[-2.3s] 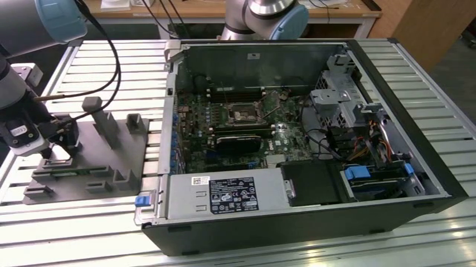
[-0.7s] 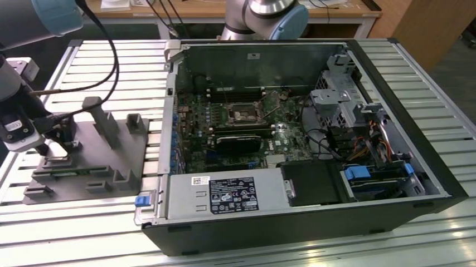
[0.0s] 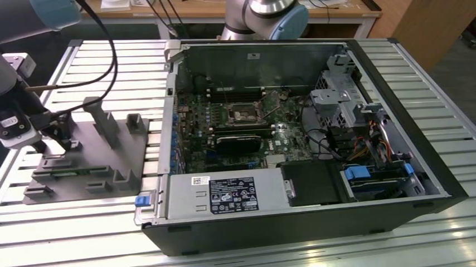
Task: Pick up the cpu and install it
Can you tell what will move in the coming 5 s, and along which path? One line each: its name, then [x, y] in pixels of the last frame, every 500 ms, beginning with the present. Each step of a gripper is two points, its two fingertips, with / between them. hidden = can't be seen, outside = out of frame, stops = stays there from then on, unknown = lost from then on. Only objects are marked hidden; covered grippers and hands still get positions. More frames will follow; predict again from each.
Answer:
square silver CPU: [54, 148] [52, 146] [50, 144] [49, 142] [47, 140] [45, 138] [43, 134] [40, 132] [36, 128] [32, 124] [28, 120]
gripper: [78, 169]/[57, 172] [76, 168]/[55, 170] [75, 166]/[54, 169] [73, 165]/[52, 167] [71, 163]/[49, 166] [69, 161]/[47, 164] [67, 158]/[45, 161] [65, 156]/[42, 159] [62, 153]/[39, 156] [58, 149]/[34, 152] [54, 145]/[30, 148]

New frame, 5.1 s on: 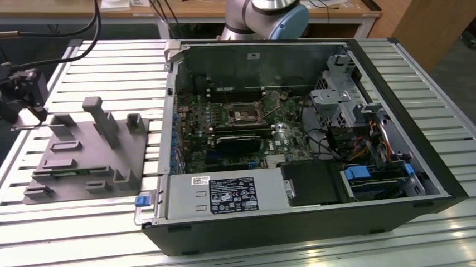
square silver CPU: [28, 119] [23, 114] [18, 109] [13, 104] [8, 99] [6, 95] [3, 91] [1, 86] [0, 83] [0, 80] [0, 78]
gripper: [53, 145]/[29, 148] [49, 141]/[24, 144] [45, 137]/[19, 140] [41, 133]/[15, 136] [37, 129]/[10, 132] [33, 125]/[6, 128] [29, 121]/[1, 124] [25, 117]/outside [21, 113]/outside stops

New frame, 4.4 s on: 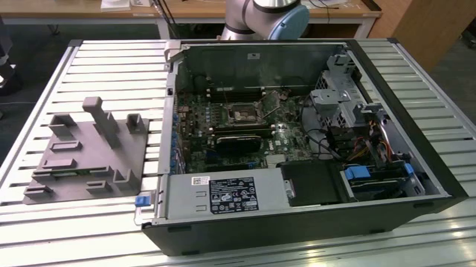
square silver CPU: [0, 80] [0, 79] [2, 77] [4, 76] [10, 75] [15, 75] [20, 75] [25, 74] [31, 74] [37, 73] [43, 73]
gripper: [19, 111]/outside [22, 110]/outside [27, 109]/outside [32, 109]/[2, 112] [37, 108]/[8, 111] [42, 107]/[13, 110] [47, 107]/[18, 110] [52, 106]/[24, 109] [57, 105]/[29, 108] [63, 104]/[34, 107] [68, 104]/[40, 107]

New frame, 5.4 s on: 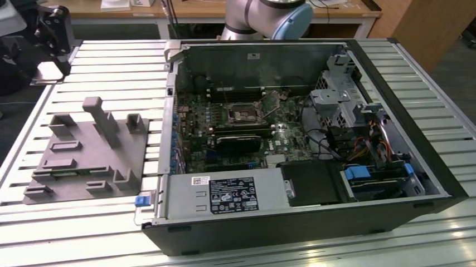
square silver CPU: [48, 73] [54, 72] [61, 72] [68, 71] [75, 71] [81, 70] [86, 70] [91, 70] [95, 70] [100, 69] [104, 69]
gripper: [73, 103]/[45, 106] [79, 102]/[51, 105] [85, 102]/[58, 104] [92, 101]/[64, 104] [98, 100]/[70, 103] [104, 100]/[76, 102] [108, 99]/[81, 102] [112, 99]/[85, 101] [116, 98]/[89, 101] [120, 98]/[93, 101] [124, 97]/[97, 100]

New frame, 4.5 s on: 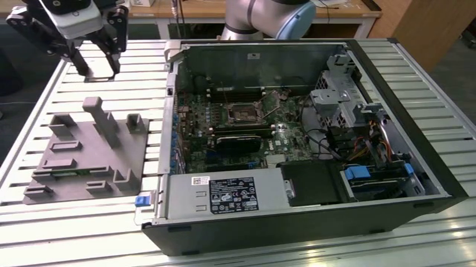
square silver CPU: [100, 69] [104, 69] [108, 69] [113, 68] [117, 68] [122, 68] [127, 68] [134, 68] [140, 67] [146, 68] [151, 69]
gripper: [120, 98]/[93, 101] [124, 97]/[97, 100] [128, 97]/[102, 100] [132, 96]/[106, 99] [137, 96]/[110, 99] [141, 95]/[115, 98] [146, 95]/[119, 97] [152, 94]/[126, 97] [158, 93]/[132, 96] [164, 93]/[138, 96] [168, 94]/[143, 97]

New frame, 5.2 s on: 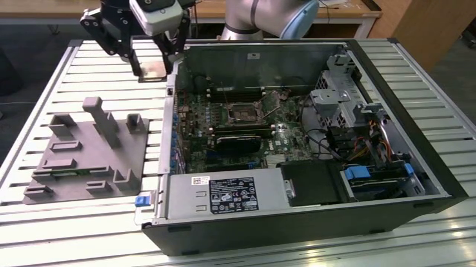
square silver CPU: [152, 70] [163, 70] [174, 70] [184, 68] [193, 66] [200, 63] [207, 61] [213, 59] [215, 59] [217, 58] [219, 56]
gripper: [170, 95]/[144, 98] [177, 95]/[151, 98] [189, 94]/[164, 96] [200, 91]/[176, 93] [208, 87]/[184, 89] [214, 83]/[191, 85] [220, 79]/[197, 81] [224, 78]/[202, 80] [227, 78]/[204, 80] [229, 76]/[206, 78] [231, 74]/[209, 76]

